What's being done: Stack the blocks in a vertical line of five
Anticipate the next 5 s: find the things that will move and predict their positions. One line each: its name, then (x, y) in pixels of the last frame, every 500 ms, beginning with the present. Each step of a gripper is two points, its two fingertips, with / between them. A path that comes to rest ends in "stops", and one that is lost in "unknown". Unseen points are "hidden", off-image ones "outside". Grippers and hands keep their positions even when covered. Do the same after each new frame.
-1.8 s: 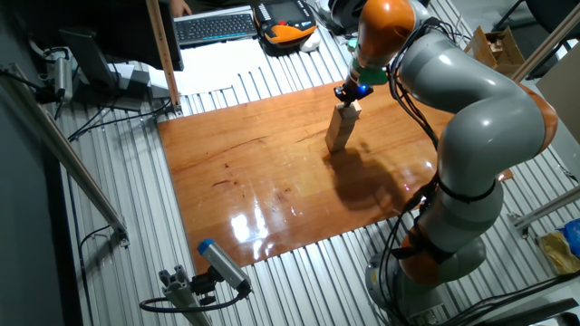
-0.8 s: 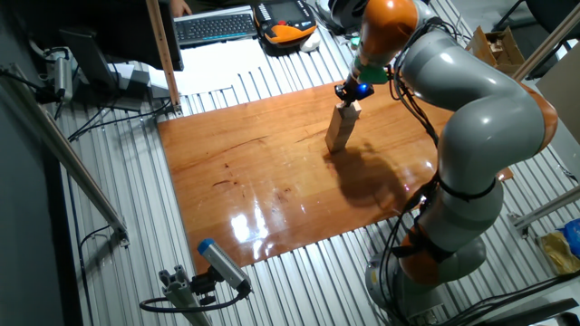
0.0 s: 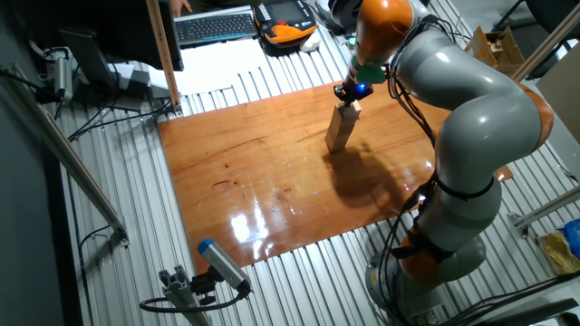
gripper: (345, 104)/(345, 104) (350, 101)/(350, 101) (360, 99)/(360, 99) (360, 96)/(360, 96) (355, 94)/(355, 94) stops

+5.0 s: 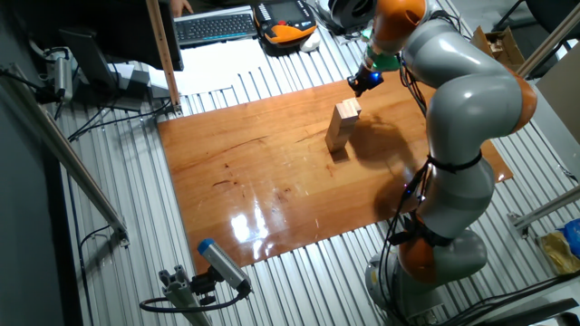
gripper: (355, 94)/(355, 94) (353, 90)/(353, 90) (350, 88)/(350, 88) (350, 88)/(350, 88) (350, 91)/(350, 91) (350, 92)/(350, 92) (349, 94)/(350, 93) (346, 95)/(352, 94) (342, 97)/(356, 93) (341, 99)/(357, 95) (341, 102)/(357, 98)

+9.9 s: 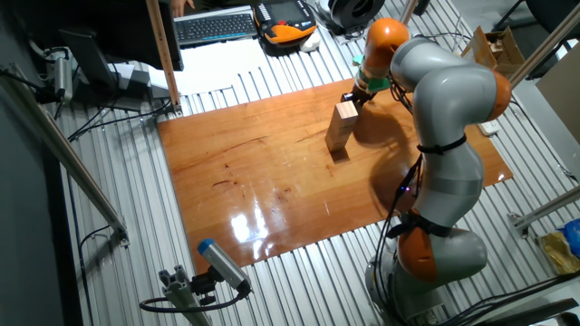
wooden block: (352, 108) (353, 106) (356, 101) (357, 98) (360, 94) (361, 89) (361, 88) (361, 88) (362, 89) (358, 89) (355, 91)
gripper: (344, 108)/(357, 105) (346, 107)/(358, 103) (348, 100)/(360, 97) (349, 97)/(362, 94) (353, 92)/(367, 89) (352, 88)/(366, 85) (355, 85)/(370, 83) (355, 86)/(370, 85) (353, 86)/(368, 85) (350, 86)/(365, 86) (347, 88)/(362, 87)

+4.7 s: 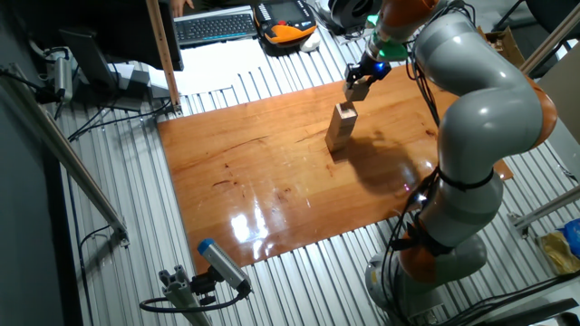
wooden block: (356, 90) (354, 92) (351, 94) (350, 96) stops
gripper: (349, 87)/(364, 86) (345, 89)/(361, 88) (342, 91)/(358, 90) (341, 93)/(357, 92) (341, 95)/(357, 93) stops

